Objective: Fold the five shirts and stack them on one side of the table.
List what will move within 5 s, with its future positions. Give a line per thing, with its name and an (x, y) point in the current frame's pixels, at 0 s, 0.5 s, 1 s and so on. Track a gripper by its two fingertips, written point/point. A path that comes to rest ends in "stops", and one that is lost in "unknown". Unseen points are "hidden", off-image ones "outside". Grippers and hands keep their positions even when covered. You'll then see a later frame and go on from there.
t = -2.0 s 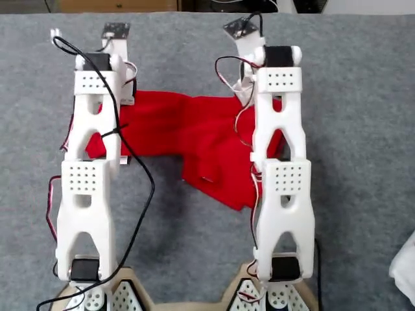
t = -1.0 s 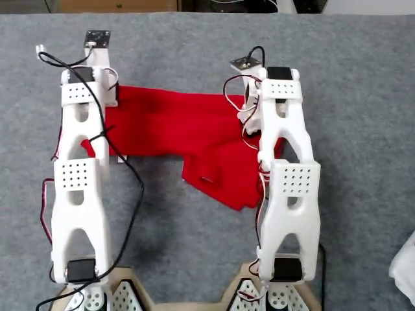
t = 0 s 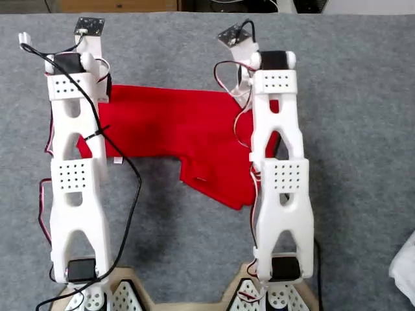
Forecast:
left gripper: (99, 103)/(104, 103) (101, 123)/(106, 123) (102, 143)/(108, 143) (78, 127)/(84, 127) (95, 93)/(101, 93) (100, 96)/(105, 96) (104, 99)/(109, 99) (92, 99)/(97, 99) (99, 96)/(104, 96) (105, 94)/(110, 94) (103, 95)/(108, 95)
right gripper: (254, 113)/(258, 110) (259, 114)/(264, 111) (265, 115)/(270, 112) (268, 115)/(272, 113) (259, 106)/(263, 104) (250, 117)/(255, 115) (241, 128)/(246, 126) stops

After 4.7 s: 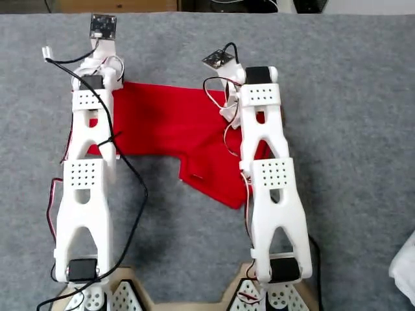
left gripper: (108, 93)/(113, 93) (100, 97)/(105, 97) (92, 100)/(97, 100) (82, 102)/(87, 102) (50, 88)/(55, 88) (93, 98)/(99, 98) (101, 143)/(106, 143) (92, 136)/(97, 136) (82, 130)/(87, 130) (75, 110)/(81, 109) (82, 113)/(88, 111)
right gripper: (243, 129)/(247, 126) (243, 129)/(247, 126) (243, 129)/(247, 126) (243, 129)/(247, 126) (243, 129)/(247, 126) (239, 128)/(243, 125) (243, 106)/(247, 103) (255, 111)/(259, 108) (267, 116)/(271, 114) (266, 97)/(271, 94) (262, 113)/(266, 110)

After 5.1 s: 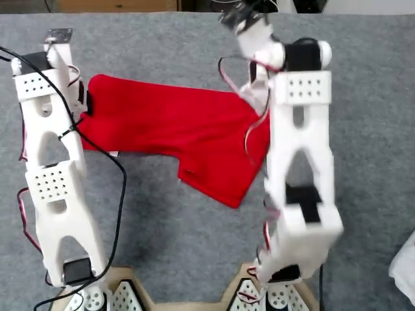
red shirt: (188, 133) (188, 133) (188, 133) (188, 133) (188, 133) (188, 133) (187, 135) (187, 134) (187, 132) (185, 129) (183, 125)
left gripper: (84, 115)/(89, 113) (94, 131)/(99, 130) (83, 163)/(88, 161) (66, 199)/(73, 197) (64, 198)/(70, 196) (64, 198)/(70, 196) (64, 198)/(70, 196) (64, 198)/(70, 196) (64, 202)/(71, 201) stops
right gripper: (261, 118)/(265, 115) (252, 171)/(255, 165) (236, 191)/(238, 181) (219, 204)/(220, 189) (216, 205)/(218, 189) (215, 203)/(217, 191) (215, 201)/(216, 196) (219, 183)/(220, 178) (229, 157)/(230, 152) (232, 142)/(234, 137) (236, 127)/(237, 122)

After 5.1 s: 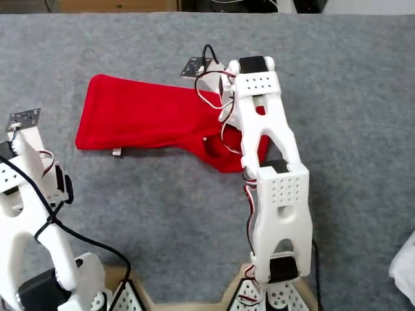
red shirt: (183, 124) (184, 127) (186, 133) (186, 133) (186, 133) (186, 132) (184, 131) (183, 129) (181, 126) stops
right gripper: (237, 124)/(238, 119) (240, 126)/(241, 116) (219, 151)/(220, 140) (211, 201)/(211, 185) (211, 201)/(211, 187) (212, 198)/(212, 187) (216, 183)/(217, 174) (220, 168)/(221, 161) (224, 147)/(225, 141) (222, 127)/(224, 121) (225, 128)/(227, 120)

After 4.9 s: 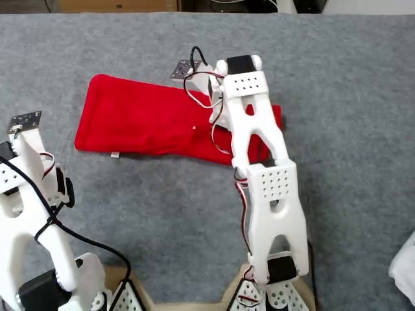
red shirt: (179, 124) (179, 124) (179, 124) (179, 124) (179, 124) (179, 124) (179, 124) (179, 124) (180, 124) (177, 124) (169, 119)
left gripper: (65, 205)/(71, 204) (65, 205)/(71, 204) (65, 205)/(71, 204) (59, 199)/(67, 196) (47, 168)/(60, 164) (62, 129)/(81, 124) (76, 119)/(99, 115) (79, 121)/(101, 117) (91, 124)/(110, 122) (93, 125)/(99, 125) (97, 94)/(102, 93)
right gripper: (227, 129)/(228, 120) (219, 126)/(220, 119) (203, 132)/(205, 126) (200, 125)/(202, 120) (216, 110)/(219, 105) (244, 102)/(249, 99) (261, 105)/(266, 103) (266, 108)/(271, 106) (266, 108)/(271, 106) (269, 108)/(274, 106) (287, 102)/(292, 100)

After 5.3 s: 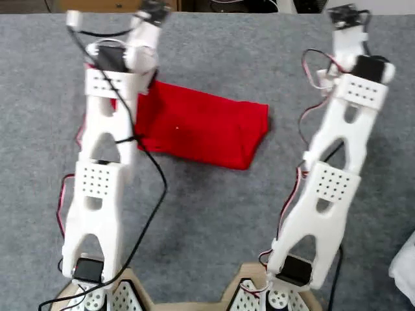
red shirt: (182, 120) (211, 125) (219, 130) (219, 131) (220, 132) (221, 134) stops
left gripper: (139, 93)/(145, 93) (210, 116)/(215, 117) (238, 129)/(243, 130) (239, 125)/(250, 124) (239, 121)/(258, 118) (196, 99)/(210, 96) (149, 86)/(158, 83) (125, 115)/(133, 113) (105, 153)/(112, 153) (95, 156)/(101, 155) (95, 156)/(101, 155)
right gripper: (329, 101)/(335, 100) (340, 108)/(345, 108) (340, 108)/(345, 108) (341, 108)/(346, 108) (342, 109)/(347, 108) (308, 104)/(313, 102) (252, 117)/(257, 114) (222, 130)/(226, 126) (213, 131)/(217, 128) (220, 128)/(224, 125) (220, 130)/(224, 127)

